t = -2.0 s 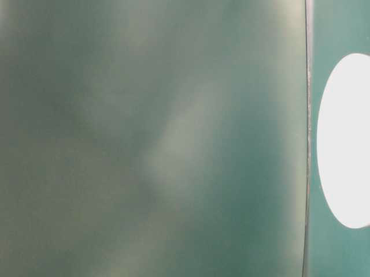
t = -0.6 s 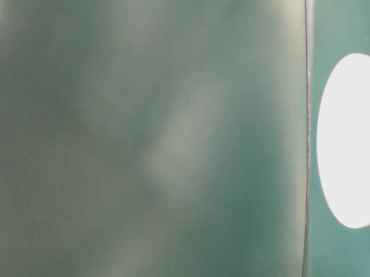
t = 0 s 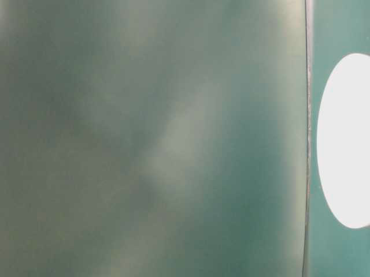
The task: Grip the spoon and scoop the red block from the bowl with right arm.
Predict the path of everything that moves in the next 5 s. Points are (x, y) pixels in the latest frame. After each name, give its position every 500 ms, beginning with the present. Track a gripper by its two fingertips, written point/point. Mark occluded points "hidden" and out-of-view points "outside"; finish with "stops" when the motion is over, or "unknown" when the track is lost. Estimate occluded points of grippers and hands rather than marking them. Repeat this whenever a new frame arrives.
red plastic spoon: hidden hidden hidden (275, 57) (275, 63) (315, 74) (339, 92) (353, 112) (348, 132) (343, 144) (341, 144)
black robot gripper: outside outside outside (245, 22)/(251, 17) (244, 41)/(248, 36) (279, 60)/(282, 56) (304, 80)/(306, 76) (323, 99)/(324, 96) (319, 119)/(320, 116) (314, 128)/(316, 126) (310, 127)/(312, 124)

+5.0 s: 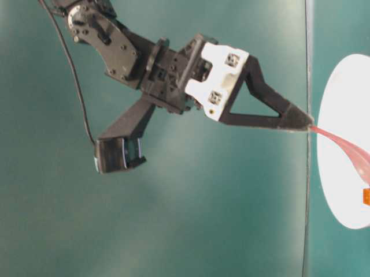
red plastic spoon: (341, 144) (329, 130) (318, 115) (332, 94) (346, 99) (350, 121) (338, 152) (333, 145) (314, 137) (293, 111) (295, 93)
black robot gripper: (310, 127)/(312, 124) (295, 112)/(298, 108) (281, 95)/(284, 92) (296, 80)/(298, 77) (314, 86)/(316, 84) (318, 107)/(321, 104) (303, 136)/(307, 132) (295, 131)/(299, 126) (276, 119)/(280, 114) (253, 92)/(258, 87) (254, 76)/(259, 71)

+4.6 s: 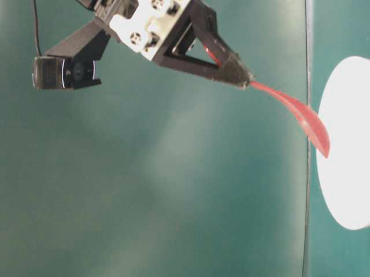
red plastic spoon: (288, 103) (297, 90) (309, 78) (349, 78) (344, 109) (340, 140) (333, 152) (322, 153) (319, 156) (318, 159) (318, 162)
small red-orange block: hidden hidden hidden hidden hidden (368, 192) (364, 197) (353, 205) (349, 207) (347, 209) (345, 210)
black robot gripper: (248, 85)/(253, 80) (256, 73)/(260, 69) (267, 63)/(271, 59) (316, 71)/(318, 67) (309, 100)/(313, 96) (303, 129)/(307, 125) (295, 140)/(300, 135) (282, 140)/(287, 135) (280, 142)/(285, 137) (281, 144)/(286, 139) (282, 147)/(287, 141)

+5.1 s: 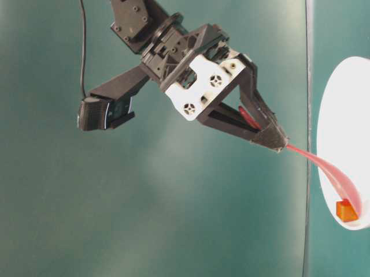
red plastic spoon: (320, 162) (304, 154) (280, 155) (224, 168) (200, 152) (185, 134) (181, 114) (185, 113) stops
small red-orange block: (346, 211) (325, 206) (295, 207) (232, 213) (204, 195) (187, 175) (183, 152) (187, 151) stops
black robot gripper: (284, 147)/(288, 141) (270, 135)/(275, 129) (249, 132)/(255, 127) (201, 142)/(209, 138) (178, 121)/(186, 118) (162, 100)/(172, 97) (157, 78)/(168, 76) (160, 77)/(171, 75) stops

